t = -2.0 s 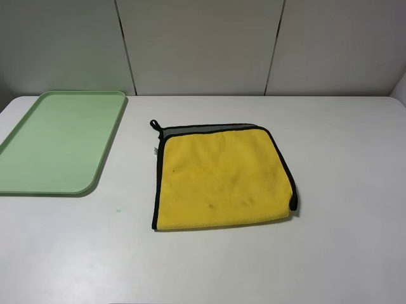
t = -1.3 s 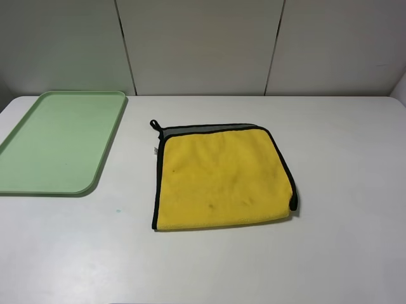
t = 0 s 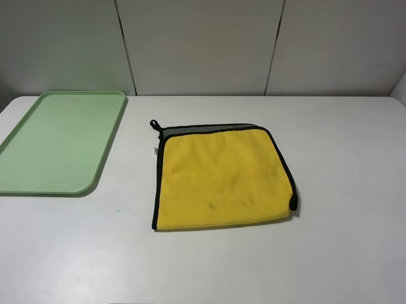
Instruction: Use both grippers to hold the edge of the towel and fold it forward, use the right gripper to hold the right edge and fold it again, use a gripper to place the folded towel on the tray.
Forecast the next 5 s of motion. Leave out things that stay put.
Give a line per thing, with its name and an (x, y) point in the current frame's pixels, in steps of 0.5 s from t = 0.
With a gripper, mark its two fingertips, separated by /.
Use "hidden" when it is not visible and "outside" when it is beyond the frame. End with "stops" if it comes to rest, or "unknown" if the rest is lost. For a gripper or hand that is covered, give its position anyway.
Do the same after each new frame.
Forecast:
left gripper: outside outside (27, 168)/(8, 128) (81, 213)/(59, 159) (106, 258)/(101, 196) (123, 256)/(120, 198) (126, 254)/(123, 196) (127, 252)/(124, 195) (138, 243)/(132, 189) (149, 236)/(143, 184) (176, 232)/(170, 183)
right gripper: outside outside (370, 143)/(394, 113) (302, 187)/(332, 142) (282, 212)/(298, 161) (278, 216)/(287, 166) (281, 231)/(282, 182) (283, 241)/(279, 193) (282, 246)/(277, 199) (282, 250)/(275, 204) (281, 250)/(274, 204)

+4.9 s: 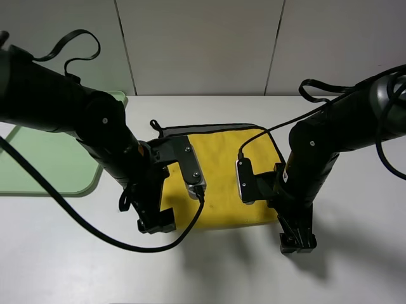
yellow towel with black trim: (223, 177) (223, 177) (223, 178) (223, 178) (222, 180) (221, 182) (221, 184) (227, 183) (233, 183) (238, 183) (243, 184)
left gripper: (174, 227)/(168, 179) (183, 255)/(182, 205) (185, 246)/(184, 210) (187, 237)/(186, 214) (187, 232)/(187, 216) (187, 228)/(187, 217) (187, 224)/(187, 217) (185, 213)/(184, 206) (184, 202)/(182, 195) (184, 191)/(182, 184) (187, 180)/(185, 173)
right gripper: (281, 250)/(275, 204) (279, 249)/(273, 203) (278, 247)/(273, 204) (277, 244)/(272, 206) (275, 237)/(271, 208) (272, 229)/(270, 211) (270, 221)/(269, 214) (278, 214)/(279, 207) (286, 208)/(288, 200) (293, 201)/(296, 194) (298, 195)/(301, 189)

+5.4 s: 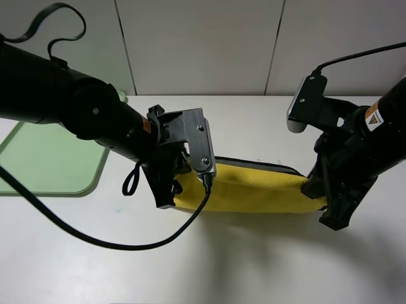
left gripper: (189, 171)/(187, 165) (197, 164)/(195, 158) (199, 158)/(197, 152) (198, 154)/(195, 147) (203, 159)/(195, 140) (206, 164)/(190, 131) (189, 158)/(160, 118) (157, 153)/(116, 109) (55, 178)/(10, 141) outside outside
right gripper: (302, 191)/(305, 184) (296, 181)/(299, 175) (291, 173)/(293, 168) (288, 170)/(291, 163) (286, 174)/(294, 155) (282, 182)/(298, 146) (277, 185)/(297, 146) (270, 187)/(295, 147) (266, 189)/(294, 150) stops

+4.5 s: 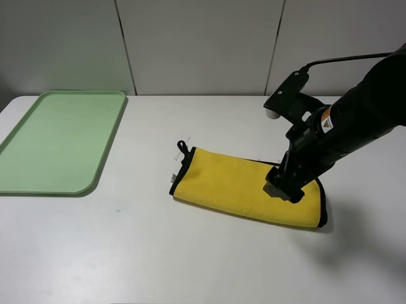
right gripper: (264, 190)/(294, 151) (263, 190)/(294, 152) (263, 191)/(294, 152) (259, 189)/(296, 153) (248, 189)/(298, 161) (250, 191)/(315, 175) (285, 179)/(344, 177) (301, 187)/(357, 190) (301, 203)/(355, 208) (299, 212)/(345, 215) (307, 211)/(333, 213)

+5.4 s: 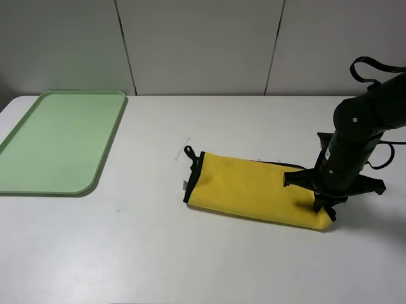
yellow towel with black trim: (259, 191) (278, 188) (286, 186) (292, 184) (299, 183) (288, 183) (281, 185) stops
right gripper: (317, 210)/(323, 210) (338, 192)/(344, 193) (336, 179)/(342, 179) (333, 166)/(339, 165) (329, 153)/(335, 152) (297, 167)/(303, 165) (275, 178)/(281, 175) (253, 185)/(289, 170) (246, 189)/(297, 166) (271, 194)/(323, 168) (313, 213)/(372, 180)

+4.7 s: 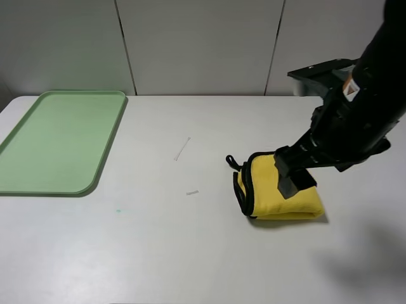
right gripper: (285, 196)/(339, 170) (329, 222)/(391, 186) (393, 257)/(405, 247) outside outside outside outside outside outside outside outside

